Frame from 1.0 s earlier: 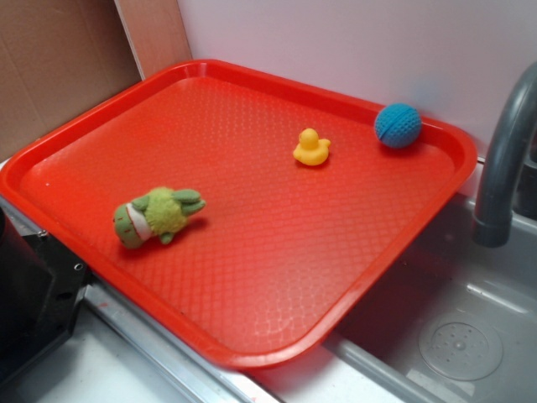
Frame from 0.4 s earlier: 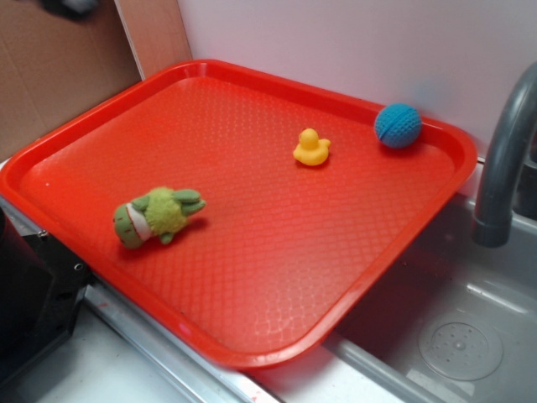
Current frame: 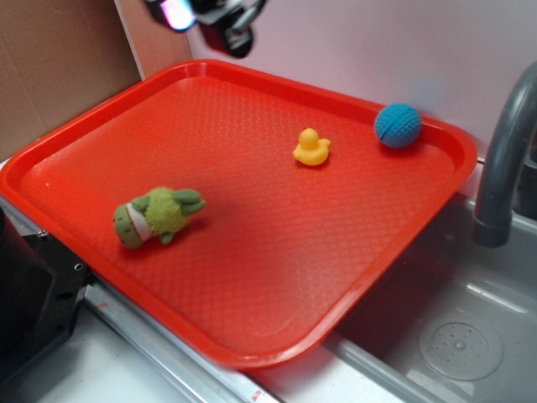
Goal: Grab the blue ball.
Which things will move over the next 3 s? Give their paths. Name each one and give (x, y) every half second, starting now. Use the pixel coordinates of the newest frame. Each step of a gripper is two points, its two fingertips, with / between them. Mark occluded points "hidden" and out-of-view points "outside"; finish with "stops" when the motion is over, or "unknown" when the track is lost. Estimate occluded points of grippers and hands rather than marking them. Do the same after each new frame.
blue crocheted ball: (398, 126) (398, 126) (398, 126) (392, 120) (362, 88) (333, 57) (304, 26)
robot gripper: (179, 29)/(237, 55) (210, 32)/(266, 57) (289, 76)/(335, 108) (340, 98)/(376, 138) (325, 70)/(351, 109) (310, 41)/(326, 79) (295, 13)/(300, 50)

